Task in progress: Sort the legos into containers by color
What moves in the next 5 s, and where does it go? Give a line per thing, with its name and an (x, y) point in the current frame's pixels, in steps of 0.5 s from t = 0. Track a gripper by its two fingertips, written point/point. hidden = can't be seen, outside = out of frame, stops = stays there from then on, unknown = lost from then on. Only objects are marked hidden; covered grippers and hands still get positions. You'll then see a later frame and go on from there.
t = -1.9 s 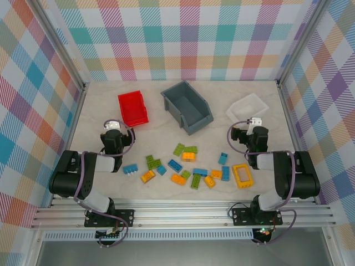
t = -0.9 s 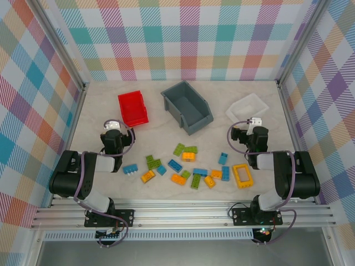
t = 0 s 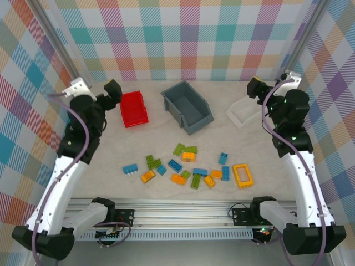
red bin: (133, 109) (133, 109) (133, 109) (133, 109) (133, 109) (152, 113) (160, 115) stops
translucent white bin: (247, 110) (247, 110) (247, 110) (247, 110) (247, 110) (247, 110) (247, 110) (246, 110) (240, 112) (230, 116) (227, 116)
robot's left gripper: (91, 93)/(112, 82) (125, 112)/(136, 106) (132, 108)/(142, 104) (136, 103)/(143, 101) (145, 105)/(145, 104) (165, 109)/(166, 108) (163, 108)/(171, 106) (149, 106)/(159, 102) (154, 132)/(163, 130) (159, 141)/(169, 140) (168, 147)/(178, 146)
robot's right gripper: (253, 79)/(274, 84) (213, 104)/(225, 106) (198, 100)/(206, 100) (200, 98)/(203, 98) (203, 101)/(204, 101) (201, 105)/(206, 105) (218, 101)/(231, 105) (246, 114)/(255, 122) (248, 117)/(250, 118) (238, 119)/(240, 119) (235, 113)/(240, 113)

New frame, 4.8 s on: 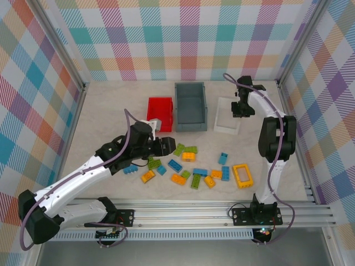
orange lego window frame: (242, 176) (242, 176) (242, 176) (242, 177) (240, 163) (234, 121) (228, 111) (224, 115) stops
robot's left gripper: (165, 144)/(175, 144) (171, 148)/(182, 149) (186, 167)/(196, 170) (191, 175)/(202, 179) (190, 173)/(201, 176) (184, 153)/(196, 155) (194, 141)/(206, 142) (193, 141)/(206, 143) (173, 141)/(185, 140) (131, 159)/(144, 152) (124, 176)/(130, 161)
robot's right gripper: (236, 116)/(241, 115) (233, 111)/(241, 111) (233, 147)/(241, 151) (233, 172)/(241, 175) (236, 169)/(238, 169) (227, 114)/(228, 114) (221, 106)/(222, 106) (219, 111)/(222, 112) (221, 98)/(226, 99) (184, 150)/(193, 145) (162, 183)/(171, 172)

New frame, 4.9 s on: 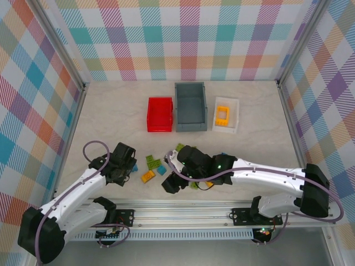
long blue lego brick: (130, 169) (131, 171) (142, 132) (155, 115) (158, 118) hidden hidden (158, 118) stops
long green lego brick: (196, 181) (196, 181) (196, 181) (196, 181) (196, 181) (196, 181) (196, 181) (196, 181) hidden (192, 116) (192, 118)
robot's left gripper: (123, 177)/(130, 163) (128, 174)/(129, 166) (138, 131)/(140, 128) (158, 109)/(161, 107) (156, 114)/(166, 111) (162, 119)/(175, 117) (152, 159)/(164, 161) (146, 162)/(157, 163) (155, 150)/(168, 151) (164, 141)/(178, 141) (154, 145)/(168, 144)
robot's right gripper: (163, 184)/(173, 174) (160, 181)/(169, 171) (165, 164)/(175, 156) (174, 133)/(186, 131) (179, 138)/(191, 137) (187, 174)/(200, 175) (189, 185)/(202, 187) (192, 183)/(199, 184) (190, 132)/(196, 133) (187, 120)/(194, 121) (185, 109)/(195, 109)

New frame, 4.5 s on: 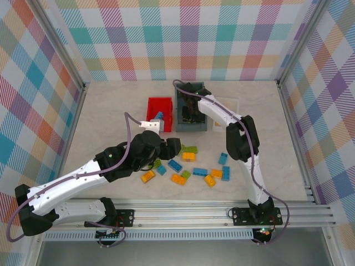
small blue lego brick: (161, 170) (161, 170) (161, 170) (161, 170) hidden hidden hidden hidden (163, 121) stops
robot's left gripper: (164, 141)/(178, 141) (154, 145)/(168, 144) (137, 159)/(150, 156) (139, 173)/(152, 171) (152, 173)/(163, 165) (156, 172)/(164, 165) (159, 164)/(163, 160) (156, 114)/(160, 111) (158, 122)/(167, 119) (152, 111)/(162, 107) (155, 147)/(168, 146)
robot's right gripper: (187, 120)/(194, 120) (185, 109)/(195, 110) (184, 128)/(195, 124) (185, 191)/(195, 184) (182, 184)/(194, 176) (183, 182)/(195, 175) (184, 180)/(196, 173) (184, 150)/(197, 148) (182, 151)/(195, 149) (173, 146)/(186, 143) (187, 159)/(203, 156)

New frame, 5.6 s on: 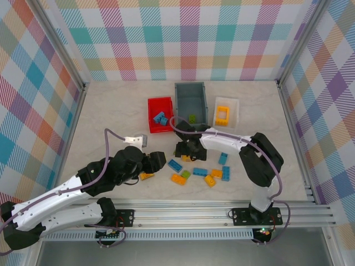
curved orange lego brick: (189, 157) (189, 157) hidden (225, 119) (223, 110) (223, 109) (222, 110) stops
robot's left gripper: (152, 156)/(164, 155) (152, 156)/(164, 155) (175, 147)/(187, 147) (190, 142)/(202, 143) (190, 142)/(203, 143) (189, 142)/(202, 143) (184, 141)/(197, 142) (158, 140)/(171, 138) (142, 156)/(154, 151) (148, 157)/(154, 155) (160, 138)/(166, 136)
robot's right gripper: (180, 155)/(197, 157) (184, 157)/(196, 158) (217, 124)/(229, 127) (220, 117)/(231, 120) (220, 105)/(231, 108) (221, 106)/(231, 110) (219, 101)/(233, 106) (219, 92)/(232, 96) (180, 168)/(193, 161) (171, 173)/(184, 165) (185, 152)/(200, 147)

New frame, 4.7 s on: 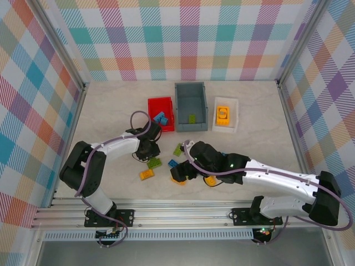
small green lego brick: (149, 158) hidden hidden hidden (182, 117) stops
robot's left gripper: (148, 156)/(154, 154) (176, 118)/(182, 117) (187, 114)/(192, 114) (185, 114)/(194, 114) (162, 105)/(173, 101) (129, 150)/(138, 145) (143, 155)/(151, 151) (144, 154)/(152, 150) (146, 154)/(154, 149) (166, 140)/(174, 136) (191, 137)/(200, 135)
robot's right gripper: (172, 171)/(185, 164) (197, 136)/(212, 136) (202, 131)/(217, 132) (204, 132)/(219, 134) (205, 137)/(220, 135) (191, 177)/(203, 170) (205, 180)/(217, 177) (207, 184)/(218, 182) (207, 182)/(213, 180) (218, 130)/(224, 130) (224, 106)/(230, 107)

